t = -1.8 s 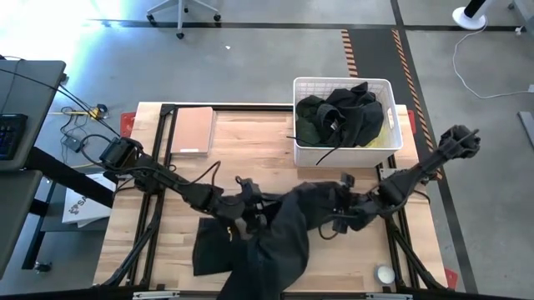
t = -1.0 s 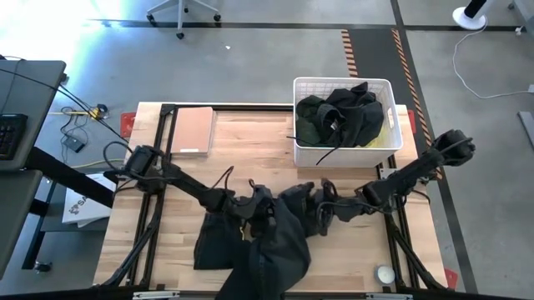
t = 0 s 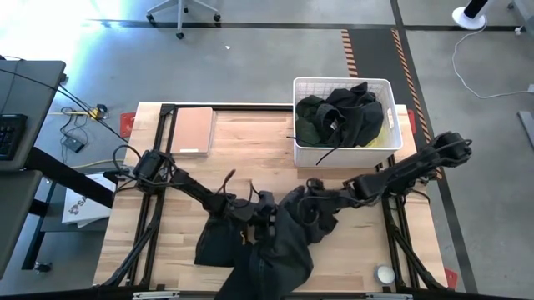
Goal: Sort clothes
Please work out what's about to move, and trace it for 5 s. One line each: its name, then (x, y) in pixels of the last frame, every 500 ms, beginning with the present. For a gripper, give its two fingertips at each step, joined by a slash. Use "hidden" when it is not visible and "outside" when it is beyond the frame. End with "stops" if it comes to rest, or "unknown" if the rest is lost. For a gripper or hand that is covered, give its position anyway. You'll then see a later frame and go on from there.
dark blue jeans: (263, 244) (260, 247) (279, 224) (297, 201) (314, 164) (329, 119) (325, 134) (322, 147) (323, 155) stops
robot's left gripper: (295, 218)/(295, 218) (295, 215)/(295, 215) (281, 208)/(282, 211) (254, 187)/(256, 190) (251, 185)/(253, 187) (259, 195)/(261, 196) (274, 193)/(276, 195) (277, 194)/(279, 196) stops
robot's right gripper: (297, 220)/(297, 203) (288, 224)/(288, 215) (310, 199)/(311, 196) (324, 175)/(325, 170) (349, 112)/(353, 106) (390, 44)/(396, 38) (403, 14)/(410, 10) (360, 70)/(363, 67) (348, 107)/(350, 105) (352, 110)/(358, 100) (349, 104)/(356, 92)

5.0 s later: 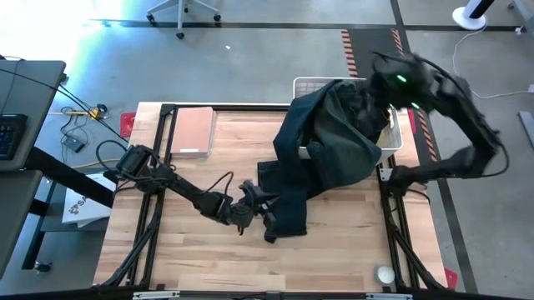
dark blue jeans: (324, 152) (324, 150) (324, 150) (323, 148) (323, 142) (326, 142) (328, 142) (327, 143) (333, 125) (341, 102) (340, 109)
robot's left gripper: (278, 194)/(280, 197) (284, 186)/(289, 195) (280, 192)/(285, 203) (263, 196)/(263, 197) (262, 183)/(262, 183) (287, 188)/(287, 188) (289, 194)/(290, 195) (289, 198)/(290, 200) (255, 182)/(260, 189) (257, 188)/(263, 195) (258, 189)/(264, 196)
robot's right gripper: (349, 104)/(356, 92) (344, 164)/(342, 151) (335, 195)/(333, 182) (335, 215)/(331, 202) (331, 236)/(324, 221) (303, 211)/(302, 194) (293, 211)/(288, 191) (283, 199)/(283, 197) (306, 184)/(306, 182) (360, 72)/(362, 70) (343, 107)/(344, 106)

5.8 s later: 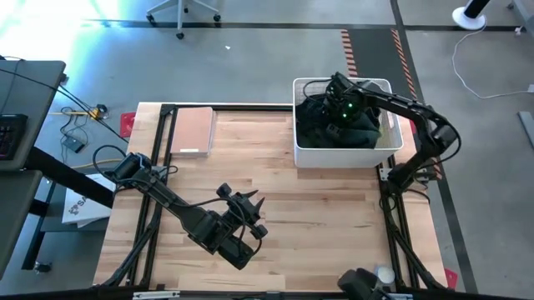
robot's right gripper: (330, 129)/(331, 128) (335, 114)/(338, 105) (351, 117)/(357, 109) (361, 139)/(365, 134) (351, 134)/(354, 132) (343, 103)/(346, 100) (328, 130)/(331, 127) (336, 112)/(338, 108) (323, 108)/(325, 105) (339, 127)/(341, 124) (341, 99)/(343, 95)

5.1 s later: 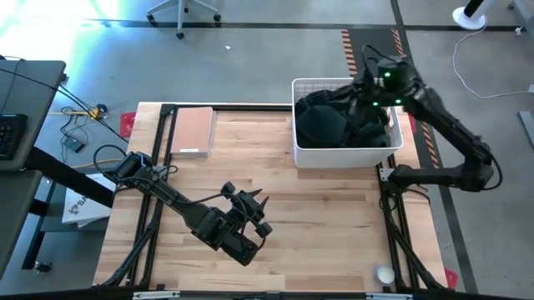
robot's left gripper: (262, 188)/(268, 195) (262, 188)/(268, 194) (263, 187)/(269, 193) (263, 187)/(269, 193) (263, 187)/(269, 194) (255, 171)/(260, 176) (221, 144)/(221, 144) (216, 155)/(216, 155) (200, 146)/(200, 146) stops
robot's right gripper: (330, 103)/(331, 99) (316, 124)/(317, 122) (319, 113)/(320, 111) (337, 112)/(340, 110) (343, 103)/(346, 101) (368, 119)/(370, 115) (388, 172)/(388, 172) (372, 184)/(372, 184) (373, 180)/(373, 180) (360, 149)/(360, 149) (349, 159)/(349, 159)

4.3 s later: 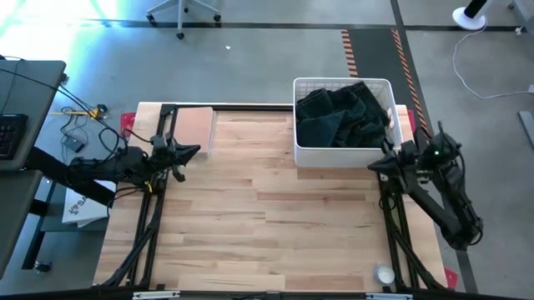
robot's right gripper: (368, 169)/(368, 169) (352, 152)/(352, 152) (355, 165)/(355, 165) (341, 188)/(341, 188) (333, 177)/(333, 177) (337, 168)/(337, 168) (338, 166)/(338, 166) (338, 175)/(338, 175) (340, 184)/(340, 184) (339, 175)/(339, 175) (337, 173)/(337, 173)

